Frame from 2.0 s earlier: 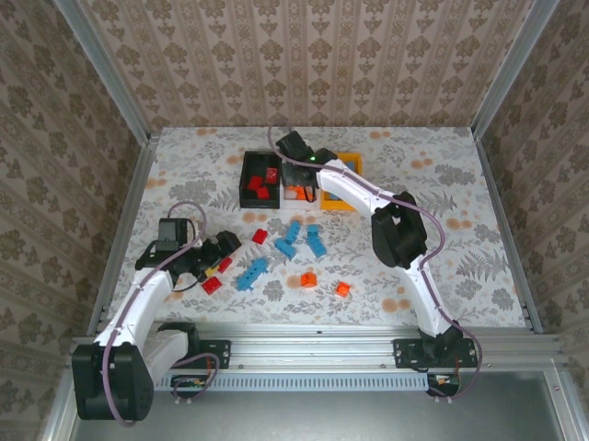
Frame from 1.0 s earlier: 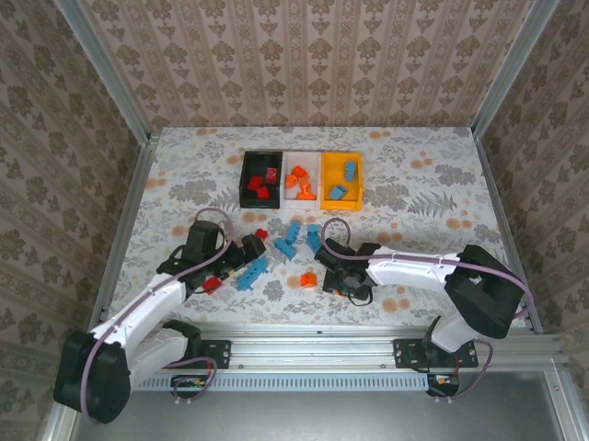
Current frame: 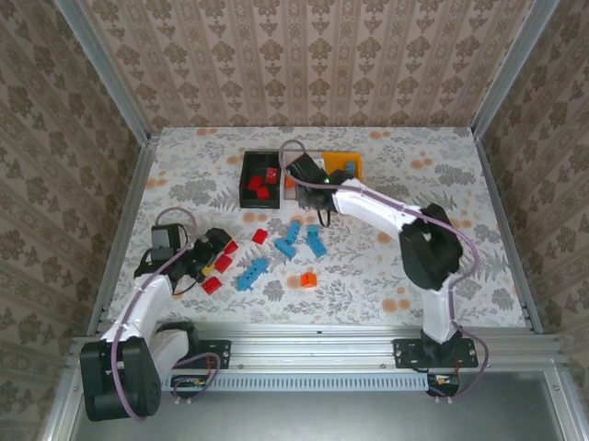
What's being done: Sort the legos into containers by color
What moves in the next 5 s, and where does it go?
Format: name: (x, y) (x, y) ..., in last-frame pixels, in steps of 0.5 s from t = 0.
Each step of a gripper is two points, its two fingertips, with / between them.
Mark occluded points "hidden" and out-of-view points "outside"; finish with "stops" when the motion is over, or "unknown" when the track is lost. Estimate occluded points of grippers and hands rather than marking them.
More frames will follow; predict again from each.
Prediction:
red lego brick: (260, 236) (260, 236) (260, 236) hidden hidden hidden hidden hidden hidden (267, 186) (267, 186)
robot's left gripper: (214, 263)/(229, 240) (212, 264)/(227, 241) (199, 265)/(216, 244) (203, 266)/(220, 244) (204, 266)/(222, 243) (204, 264)/(222, 242) (202, 263)/(220, 240) (199, 255)/(214, 231) (212, 261)/(226, 238) (216, 256)/(232, 235) (250, 257)/(273, 246)
robot's right gripper: (308, 196)/(317, 196) (292, 181)/(311, 176) (275, 199)/(294, 192) (253, 243)/(273, 224) (250, 242)/(263, 230) (252, 240)/(262, 232) (256, 232)/(266, 226) (256, 200)/(266, 196) (257, 174)/(269, 171) (255, 182)/(273, 176) (307, 239)/(330, 231)

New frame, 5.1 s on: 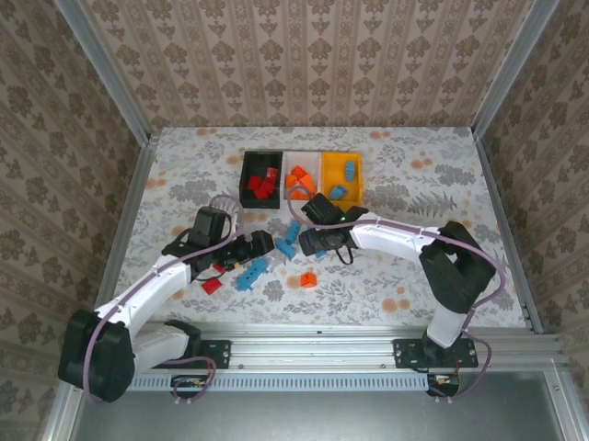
blue rectangular lego brick: (317, 246) hidden hidden hidden (335, 173) (335, 173) (335, 173) (335, 173) (335, 173) hidden hidden
blue rectangular lego brick: (293, 232) (293, 232) (293, 232) (293, 232) (293, 232) (293, 233) (291, 234) (289, 235) (289, 233) (303, 216) (317, 198)
robot's left gripper: (249, 257)/(273, 246) (242, 258)/(267, 247) (256, 254)/(281, 243) (263, 244)/(286, 234) (235, 242)/(257, 227) (198, 261)/(214, 237) (205, 269)/(219, 245) (205, 269)/(219, 245) (205, 269)/(220, 245) (205, 269)/(219, 245) (212, 266)/(227, 243)
robot's right gripper: (308, 244)/(332, 236) (315, 248)/(324, 245) (336, 189)/(346, 188) (333, 180)/(347, 179) (310, 206)/(330, 203) (288, 226)/(302, 226) (284, 225)/(297, 226) (280, 227)/(298, 226) (271, 225)/(292, 221) (283, 230)/(296, 227) (289, 220)/(298, 219)

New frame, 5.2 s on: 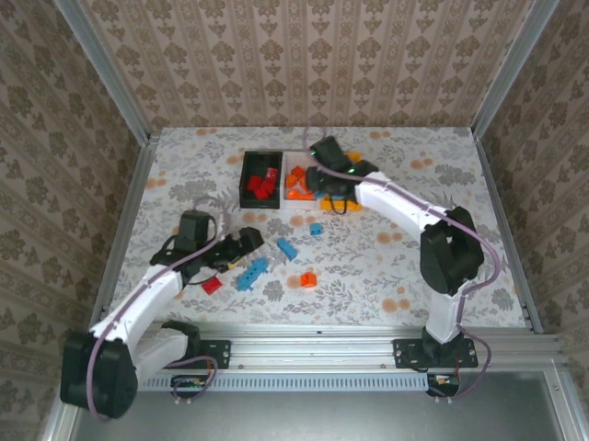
blue rectangular lego brick: (323, 190) (329, 190) (334, 190) (338, 189) (338, 189) (338, 189) (338, 189) (338, 189) (338, 189) hidden hidden
orange lego brick: (308, 279) (308, 279) (308, 279) (308, 279) hidden hidden hidden (301, 189) hidden hidden (301, 188)
robot's left gripper: (243, 256)/(263, 241) (268, 248)/(292, 242) (249, 249)/(276, 242) (225, 262)/(248, 246) (225, 262)/(247, 246) (214, 260)/(234, 241) (204, 248)/(219, 225) (207, 255)/(224, 232) (228, 259)/(249, 242) (232, 250)/(256, 235) (226, 246)/(251, 230)
robot's right gripper: (313, 180)/(322, 180) (336, 175)/(351, 176) (319, 211)/(342, 207) (299, 282)/(322, 273) (306, 284)/(319, 279) (302, 271)/(313, 266) (294, 179)/(306, 176) (290, 184)/(310, 177) (304, 225)/(329, 220) (308, 228)/(320, 226) (326, 190)/(336, 190)

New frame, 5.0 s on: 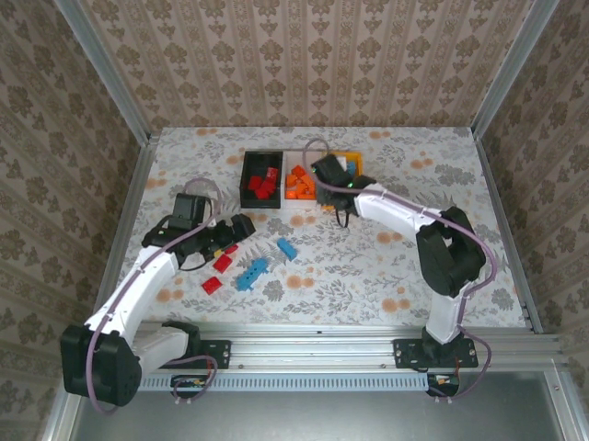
blue rectangular lego brick: (287, 248) (287, 248) (287, 248) hidden (338, 186) (333, 189) stops
long blue lego piece: (251, 274) (251, 274) (251, 274) (251, 274) (251, 274) (251, 274) (251, 274) (251, 273) (253, 271) (254, 268) (277, 251)
robot's left gripper: (226, 246)/(251, 230) (225, 243)/(250, 227) (194, 252)/(216, 231) (204, 267)/(222, 244) (249, 251)/(271, 237) (237, 241)/(258, 227) (194, 268)/(207, 241) stops
robot's right gripper: (325, 191)/(335, 191) (334, 173)/(352, 174) (276, 236)/(298, 227) (289, 242)/(297, 239) (339, 183)/(347, 182) (333, 181)/(350, 178) (258, 253)/(283, 247) (239, 277)/(263, 278) (232, 265)/(256, 262) (242, 265)/(258, 258) (267, 260)/(276, 256)

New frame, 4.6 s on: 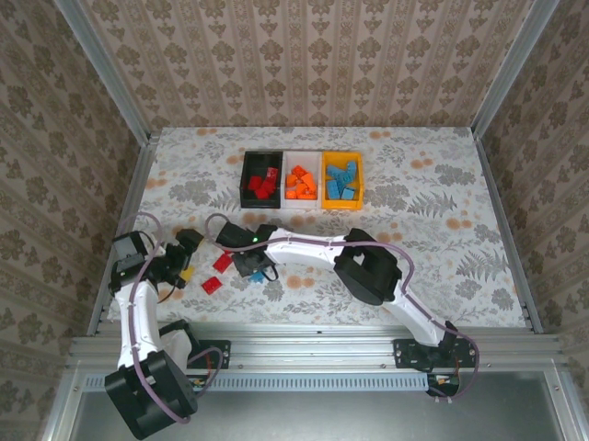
long blue lego piece: (254, 267) (290, 235) (336, 186) (343, 183) hidden hidden hidden hidden (344, 181) stops
red lego brick: (230, 246) (230, 246) (230, 246) (230, 246) (230, 246) (232, 245) (234, 236) (236, 226) (238, 215) (247, 199) (258, 190)
robot's left gripper: (193, 267)/(202, 239) (194, 266)/(203, 239) (213, 260)/(229, 243) (212, 256)/(229, 240) (218, 251)/(233, 240) (224, 247)/(235, 240) (226, 245)/(236, 239) (226, 238)/(236, 232) (228, 222)/(238, 217) (244, 186)/(254, 181) (246, 170)/(268, 161)
robot's right gripper: (246, 265)/(258, 260) (277, 247)/(286, 243) (339, 174)/(350, 174) (335, 173)/(354, 171) (334, 183)/(356, 183) (337, 189)/(359, 189) (340, 192)/(362, 192) (339, 193)/(360, 193) (340, 195)/(362, 194) (342, 201)/(364, 200) (340, 202)/(362, 201)

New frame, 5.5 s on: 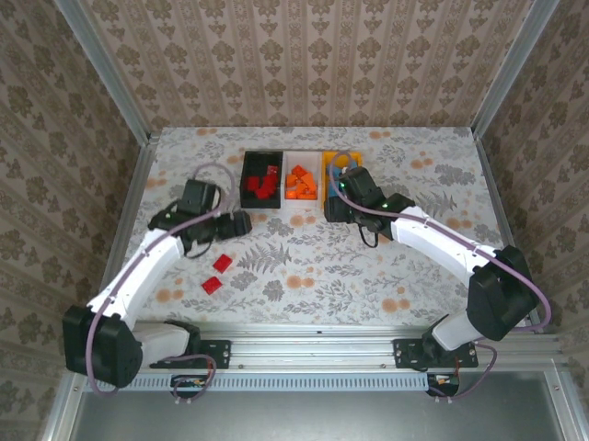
red lego brick: (222, 264) (222, 264) (222, 264) (218, 263) (219, 253) (223, 238) (240, 205) (255, 183) stops
red lego brick: (212, 285) (212, 285) (212, 285) (212, 285) (212, 285) (212, 285) (212, 285) (212, 285) (212, 285) (213, 280) (214, 271)
robot's left gripper: (218, 231)/(245, 225) (207, 260)/(234, 255) (209, 269)/(233, 266) (207, 260)/(224, 255) (210, 262)/(223, 258) (214, 262)/(222, 260) (239, 186)/(247, 184) (249, 175)/(268, 173) (214, 223)/(238, 214) (212, 301)/(232, 286) (212, 292)/(231, 276)

